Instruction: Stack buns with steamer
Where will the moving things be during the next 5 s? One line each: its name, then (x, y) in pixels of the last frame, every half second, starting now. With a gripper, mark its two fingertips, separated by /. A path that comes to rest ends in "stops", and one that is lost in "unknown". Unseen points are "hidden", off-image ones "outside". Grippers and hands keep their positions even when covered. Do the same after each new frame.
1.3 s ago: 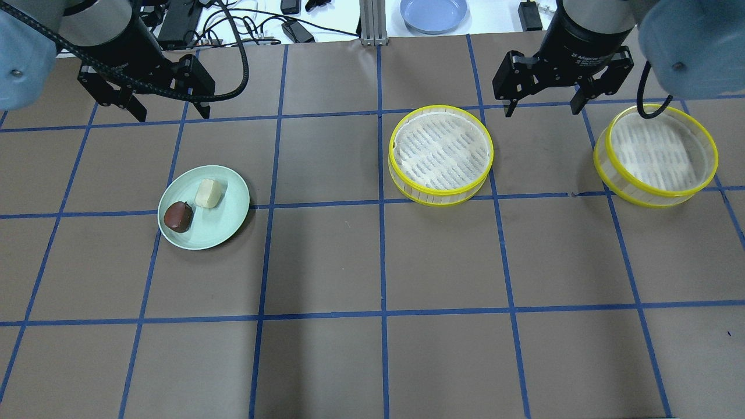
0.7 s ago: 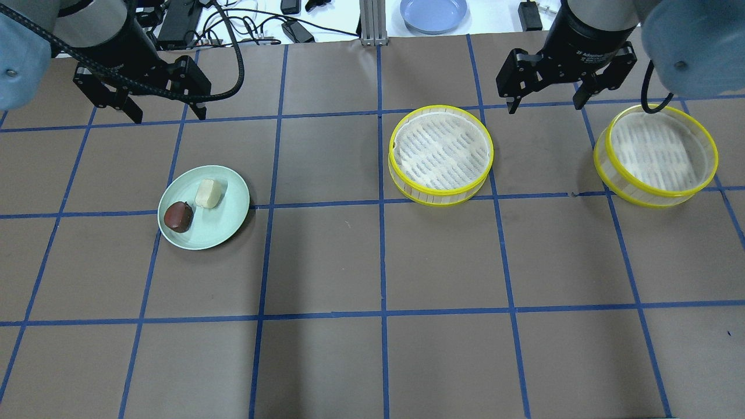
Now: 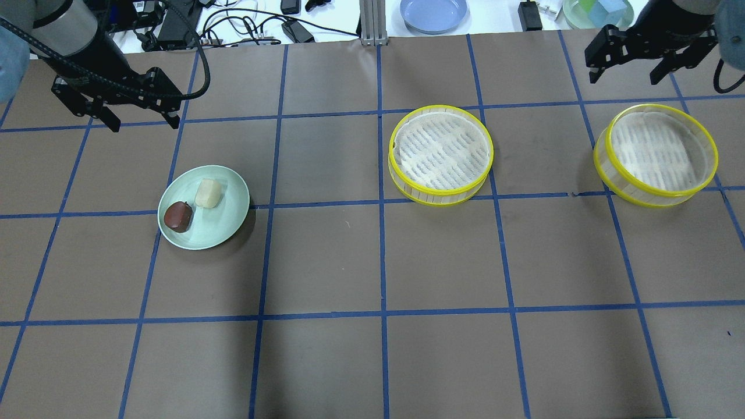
white bun: (208, 193) (208, 193) (208, 193) (208, 193) (214, 186) (254, 147) (327, 116) (387, 126) (406, 150) (409, 157) (409, 163)
yellow-rimmed steamer basket: (656, 155) (656, 155) (656, 155) (656, 155) (656, 155) (656, 155) (657, 156) (660, 156) (668, 143) (628, 132) (583, 120)
robot's left gripper: (123, 130)/(177, 126) (163, 148)/(205, 145) (192, 168)/(228, 167) (200, 182)/(233, 180) (217, 181)/(222, 180) (252, 135)/(255, 133) (330, 97)/(331, 95) (393, 119)/(394, 118) (408, 142)/(410, 140) (400, 146)/(419, 128) (380, 126)/(411, 97)
robot's right gripper: (595, 80)/(651, 81) (671, 108)/(719, 104) (693, 128)/(735, 122) (692, 140)/(730, 135) (692, 146)/(714, 143) (697, 147)/(710, 145) (701, 146)/(709, 145) (706, 143)/(709, 143) (720, 126)/(723, 126) (699, 108)/(703, 107) (659, 97)/(663, 97)

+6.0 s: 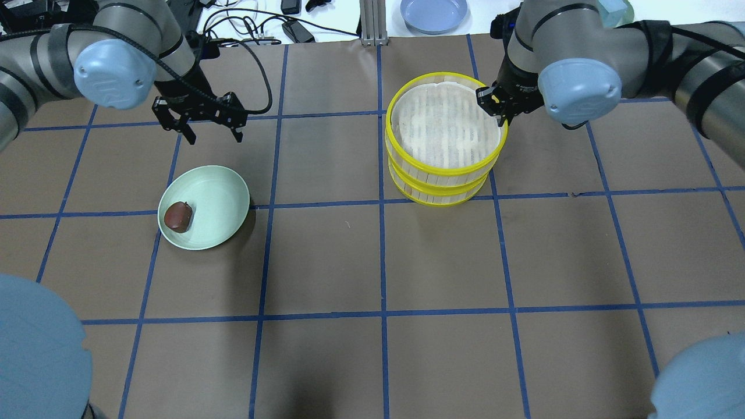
brown bun: (178, 216) (178, 216) (178, 216) (178, 216) (183, 214) (206, 190) (261, 147) (330, 115) (384, 116) (407, 131) (411, 141)
robot's left gripper: (198, 143)/(241, 139) (169, 192)/(203, 198) (173, 204)/(205, 212) (173, 207)/(202, 216) (181, 213)/(192, 217) (210, 187)/(215, 188) (255, 142)/(259, 141) (328, 106)/(332, 103) (386, 107)/(389, 103) (405, 131)/(413, 123) (392, 132)/(421, 97)
robot's right gripper: (503, 122)/(507, 121) (500, 128)/(504, 128) (496, 132)/(500, 132) (495, 130)/(499, 130) (495, 131)/(499, 131) (491, 132)/(503, 132) (486, 105)/(531, 102) (503, 101)/(561, 99) (507, 119)/(570, 118) stops

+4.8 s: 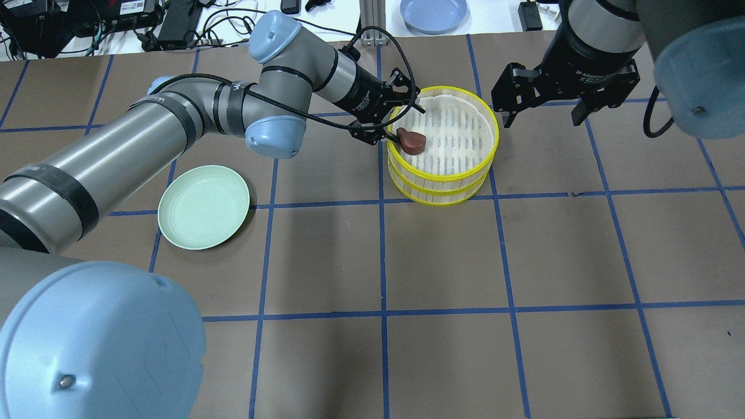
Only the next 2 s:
robot's left gripper: (400, 137)/(420, 114) (376, 121)/(409, 89) (270, 105)/(312, 90) (164, 113)/(218, 111) (140, 124)/(198, 123)

